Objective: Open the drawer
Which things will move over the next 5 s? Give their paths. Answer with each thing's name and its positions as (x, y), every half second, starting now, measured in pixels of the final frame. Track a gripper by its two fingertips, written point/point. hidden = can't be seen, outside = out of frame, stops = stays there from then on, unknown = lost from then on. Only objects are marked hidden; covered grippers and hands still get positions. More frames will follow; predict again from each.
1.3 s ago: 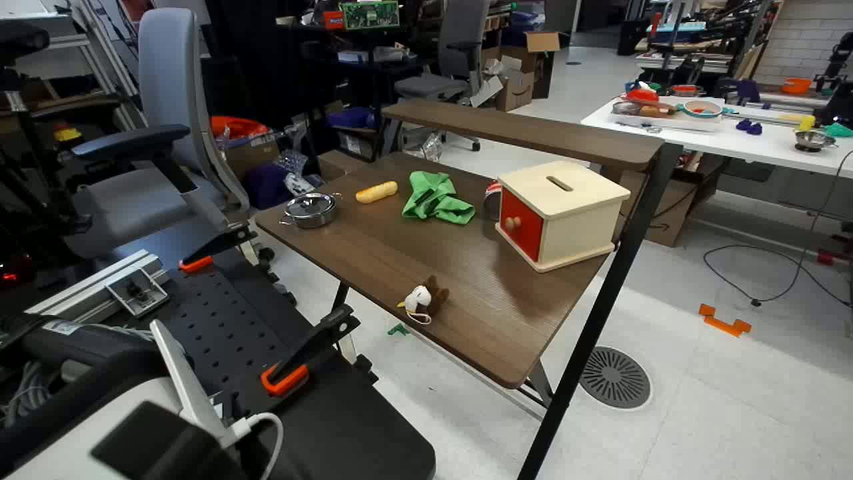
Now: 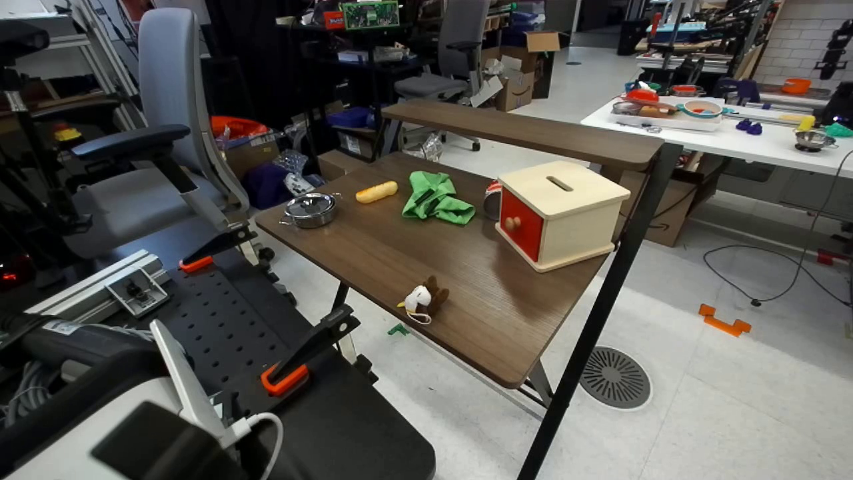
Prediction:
gripper: outside outside outside outside outside outside outside outside (388, 49)/(370, 38) (447, 125)/(427, 105) (485, 193)/(461, 169)

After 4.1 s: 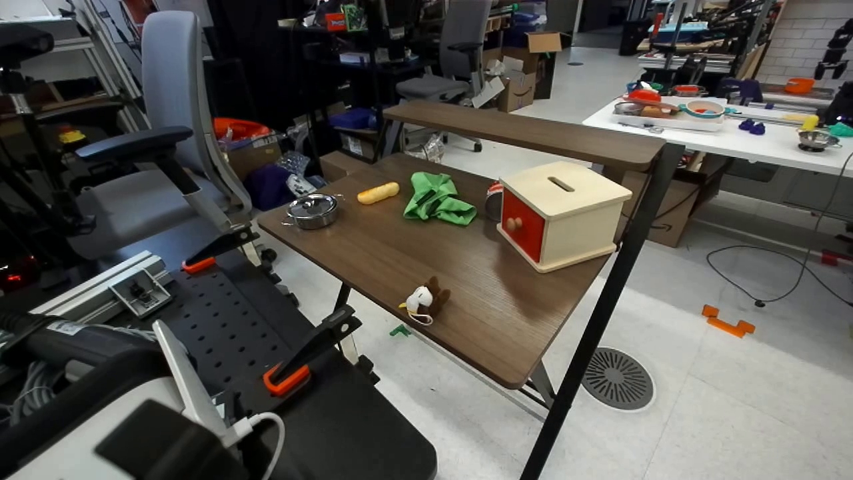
red-fronted wooden drawer: (552, 216) (552, 216) (552, 216) (552, 216) (552, 216) (552, 216) (552, 216) (552, 216) (541, 219) (524, 224) (507, 229)
gripper: (398, 57)/(379, 45) (453, 135)/(432, 115) (489, 200)/(465, 176) (516, 244)/(489, 218) (528, 252)/(500, 227) (527, 238)/(500, 216) (526, 241)/(508, 226) (516, 238)/(509, 231) (506, 240)/(499, 234) (485, 246)/(479, 239) (462, 249)/(457, 242)

